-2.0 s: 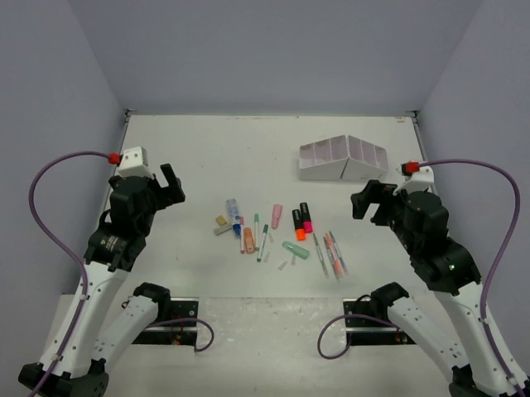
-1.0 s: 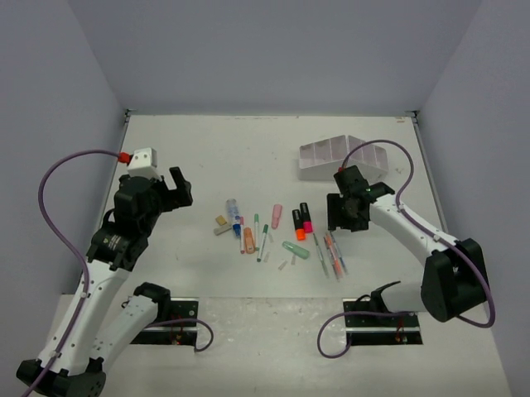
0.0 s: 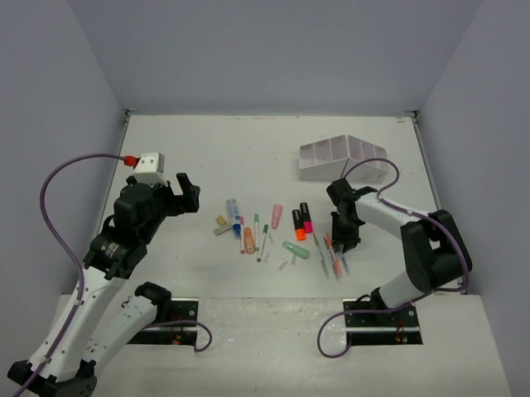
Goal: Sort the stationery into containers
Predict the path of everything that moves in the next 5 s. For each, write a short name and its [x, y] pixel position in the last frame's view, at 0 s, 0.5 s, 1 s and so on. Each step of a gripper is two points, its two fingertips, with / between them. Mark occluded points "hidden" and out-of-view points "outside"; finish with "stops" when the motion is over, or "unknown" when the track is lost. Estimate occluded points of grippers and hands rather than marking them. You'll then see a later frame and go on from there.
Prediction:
blue pen: [340, 252] [339, 249] [342, 227] [345, 217] [348, 218] [346, 218] [346, 218] [344, 219] [335, 224] [311, 242] [307, 246]
grey pen: [331, 259] [322, 259] [318, 259] stops
clear pen cap: [271, 237] [271, 237] [271, 237] [271, 237] [271, 237] [271, 237] hidden hidden hidden [284, 186] [295, 193]
robot's left gripper: [166, 188]/[198, 187] [166, 189]/[198, 188] [185, 193]/[214, 192] [233, 200]/[262, 202] [268, 211]/[283, 213] [268, 223]/[272, 223] [268, 231]/[273, 231] [267, 236]/[271, 236] [271, 236]/[271, 236] [279, 180]/[279, 180] [302, 200]/[302, 200]
robot's right gripper: [337, 251]/[343, 251] [338, 250]/[340, 250] [341, 229]/[344, 229] [342, 212]/[344, 212] [346, 216]/[348, 215] [345, 215]/[347, 215] [344, 216]/[346, 215] [344, 216]/[346, 216] [340, 218]/[342, 218] [308, 241]/[308, 239] [303, 247]/[302, 245]

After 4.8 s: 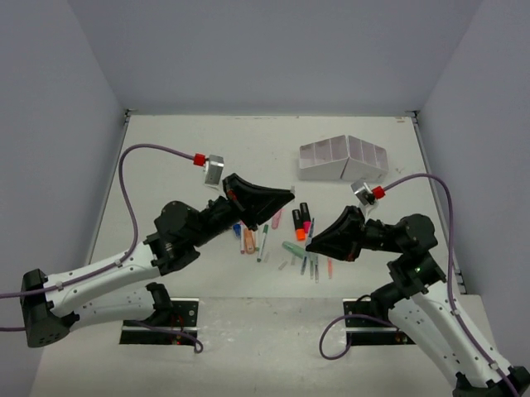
blue pen: [308, 246] [305, 246] [301, 246] [301, 245] [301, 244] [302, 244] [303, 242] [305, 238] [306, 232] [304, 224] [305, 219]
clear pen cap: [292, 191] [299, 197] [306, 202] [307, 206] [306, 207] [306, 205] [307, 206] [307, 205] [305, 203] [305, 197] [311, 194]
robot's left gripper: [292, 192]/[292, 192] [301, 200]/[301, 200] [305, 204]/[305, 204] [307, 206]/[307, 206] [305, 208]/[305, 209] [304, 205]/[304, 205] [308, 207]/[308, 207] [308, 208]/[308, 209] [305, 205]/[305, 205] [305, 204]/[307, 208] [310, 209]/[310, 209]
robot's right gripper: [306, 245]/[306, 243] [300, 245]/[300, 243] [299, 246]/[298, 244] [299, 244]/[299, 242] [300, 242]/[299, 241] [300, 243]/[300, 242] [301, 242]/[301, 240] [304, 236]/[304, 235] [303, 232]/[303, 230] [303, 222]/[303, 220] [301, 225]/[301, 219]

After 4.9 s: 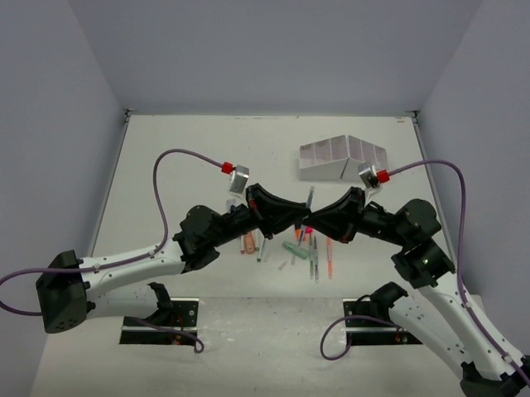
blue pen: [306, 218] [304, 221] [303, 225] [304, 225] [302, 210] [294, 204] [301, 185] [326, 155] hidden hidden hidden
clear pen cap: [311, 193] [308, 197] [305, 200] [305, 203] [302, 188] [301, 185] [314, 169] [339, 139] hidden hidden hidden
robot's left gripper: [310, 208]/[310, 208] [308, 206]/[309, 210] [304, 180]/[311, 188] [315, 192]/[315, 193] [314, 179]/[315, 180] [306, 169]/[307, 169] [287, 162]/[309, 176] [213, 148]/[250, 146] [215, 188]/[248, 190] [217, 192]/[248, 195] [193, 192]/[227, 191]
robot's right gripper: [303, 219]/[303, 218] [295, 228]/[295, 227] [295, 234]/[295, 233] [296, 233]/[296, 232] [297, 217]/[297, 216] [289, 207]/[289, 206] [283, 196]/[283, 195] [341, 140]/[342, 140] [345, 136]/[346, 136] [337, 138]/[351, 139] [337, 169]/[351, 169]

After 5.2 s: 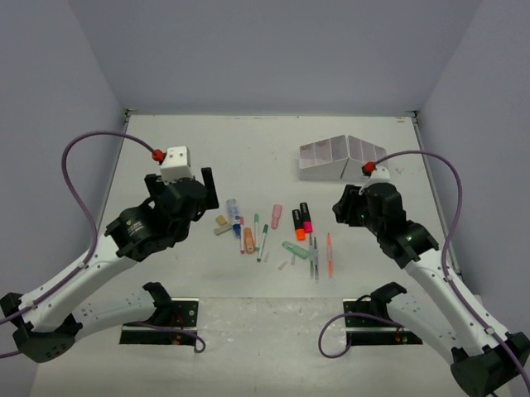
orange pen: [330, 255] [330, 255] [330, 255] [330, 255] [329, 255] [334, 244] [340, 236] [345, 230] [344, 228] [338, 230] [331, 233]
robot's left gripper: [175, 190]/[210, 186] [175, 198]/[210, 196] [170, 204]/[205, 201] [184, 203]/[217, 204] [189, 202]/[222, 205] [197, 201]/[229, 204] [242, 225]/[265, 229] [268, 247]/[277, 250] [268, 250]/[275, 253] [266, 254]/[271, 255] [269, 249]/[270, 249]
robot's right gripper: [334, 207]/[348, 207] [331, 216]/[343, 218] [323, 230]/[333, 231] [326, 243]/[333, 244] [328, 248]/[330, 248] [332, 244]/[333, 244] [342, 212]/[342, 212] [349, 217]/[350, 217] [348, 218]/[349, 218] [346, 220]/[347, 220] [328, 225]/[328, 225]

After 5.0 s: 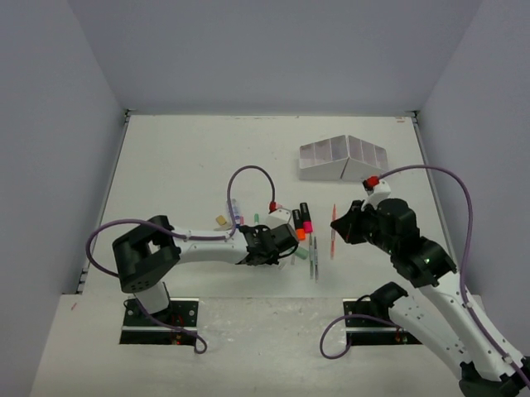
orange pen: [333, 232] [301, 247] [294, 244] [296, 240] [298, 239] [300, 237] [301, 235] [300, 233] stops
clear pen cap: hidden [290, 195] [295, 200] [300, 204] stops
robot's left gripper: [270, 252]/[270, 252] [283, 180]/[284, 180] [295, 199]/[295, 199] [299, 202]/[299, 202] [301, 204]/[301, 204] [302, 206]/[302, 206] [303, 208]/[303, 208] [304, 210]/[305, 211] [302, 211]/[302, 212] stops
robot's right gripper: [334, 223]/[334, 223] [295, 244]/[295, 244] [293, 237]/[293, 237] [294, 234]/[294, 234] [297, 233]/[297, 232] [299, 233]/[299, 233] [302, 226]/[303, 225] [300, 222]/[300, 221] [295, 223]/[296, 221] [287, 230]/[287, 229] [287, 232]/[288, 230]

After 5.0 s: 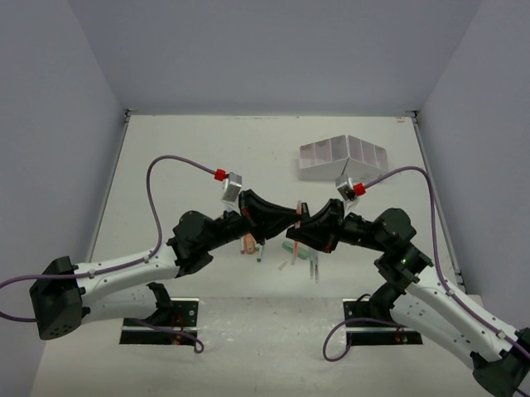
orange pen: [296, 232] [298, 232] [301, 233] [304, 233] [304, 222] [296, 213] [325, 164] hidden hidden [339, 155] [340, 154]
robot's left gripper: [301, 213]/[301, 214] [296, 189]/[303, 204] [308, 190]/[313, 199] [315, 207]/[316, 207] [314, 196]/[314, 197] [315, 188]/[316, 188] [226, 157]/[258, 152] [204, 185]/[238, 180] [204, 190]/[237, 186] [202, 191]/[236, 187] [211, 193]/[243, 190]
robot's right gripper: [287, 232]/[288, 230] [288, 234]/[288, 232] [291, 234]/[291, 233] [295, 235]/[295, 233] [295, 221]/[296, 220] [288, 212]/[289, 211] [315, 162]/[317, 161] [350, 122]/[352, 122] [341, 126]/[350, 127] [329, 138]/[341, 138] [320, 241]/[328, 241]

